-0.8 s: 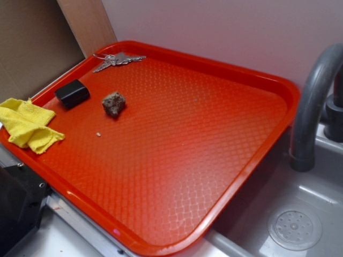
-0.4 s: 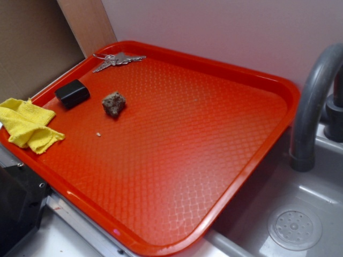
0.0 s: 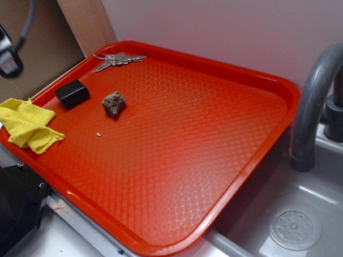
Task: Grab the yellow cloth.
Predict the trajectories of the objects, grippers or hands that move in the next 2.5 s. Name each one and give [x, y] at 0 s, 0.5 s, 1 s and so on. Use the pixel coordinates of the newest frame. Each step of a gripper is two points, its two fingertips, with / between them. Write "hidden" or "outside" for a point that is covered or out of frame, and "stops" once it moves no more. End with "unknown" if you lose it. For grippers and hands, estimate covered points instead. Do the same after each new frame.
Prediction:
yellow cloth: [29, 125] [29, 125] [29, 125] [31, 119] [46, 85] [60, 52]
robot's right gripper: [6, 47]/[19, 65] [34, 101]/[42, 121] [35, 123]/[44, 141] [25, 129]/[35, 143] [33, 120]/[40, 128] [60, 46]/[67, 50]

